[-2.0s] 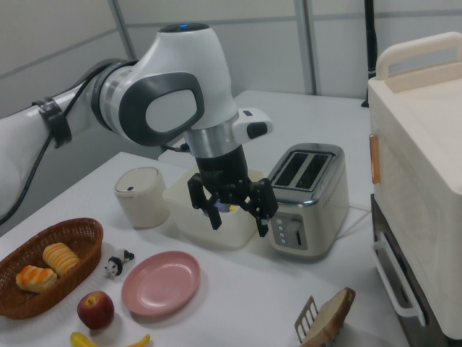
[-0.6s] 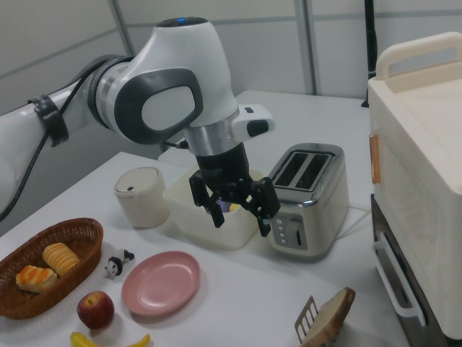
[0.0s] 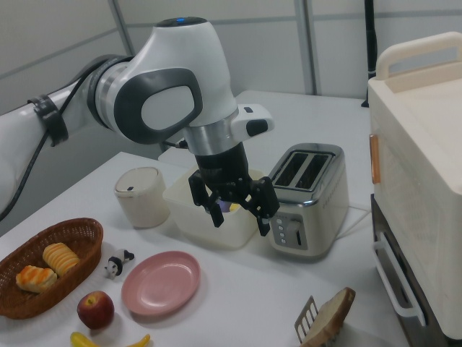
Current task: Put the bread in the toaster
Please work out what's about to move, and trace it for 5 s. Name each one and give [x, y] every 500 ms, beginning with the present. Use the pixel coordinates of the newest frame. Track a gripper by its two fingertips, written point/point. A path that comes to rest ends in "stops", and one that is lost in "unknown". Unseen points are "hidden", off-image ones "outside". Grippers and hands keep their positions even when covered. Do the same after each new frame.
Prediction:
slice of bread: [328, 321] [328, 321] [328, 321] [328, 321] [328, 321] [328, 321] [328, 310] [328, 297] [327, 283] [316, 213] [306, 153]
gripper: [265, 232]/[223, 225] [264, 232]/[222, 225] [261, 231]/[220, 223] [269, 237]/[227, 229] [314, 268]/[270, 252] [349, 315]/[307, 290] [357, 323]/[325, 302] [344, 315]/[340, 312] [336, 275]/[331, 271] [321, 201]/[317, 199] [304, 140]/[300, 138]

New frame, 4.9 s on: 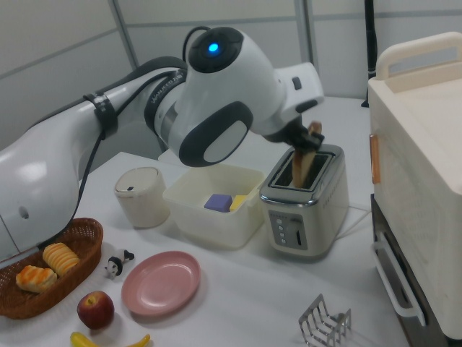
slice of bread: [306, 155] [307, 144] [308, 146] [311, 160] [315, 166] [316, 166] [317, 166] [317, 166] [317, 166] [316, 167] [311, 169]
gripper: [307, 149]/[303, 148] [302, 122]/[298, 121] [308, 142]/[305, 141] [311, 157]/[307, 156] [314, 164]/[303, 162] [314, 156]/[278, 150] [282, 177]/[241, 171] [284, 182]/[244, 176] [322, 184]/[284, 178] [332, 181]/[295, 176] [306, 168]/[271, 163]

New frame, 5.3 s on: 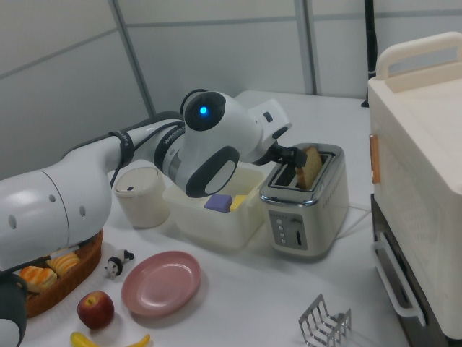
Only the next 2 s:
gripper: [299, 164]/[265, 159] [299, 154]/[264, 149] [281, 166]/[244, 161] [255, 192]/[214, 188] [256, 217]/[214, 209]

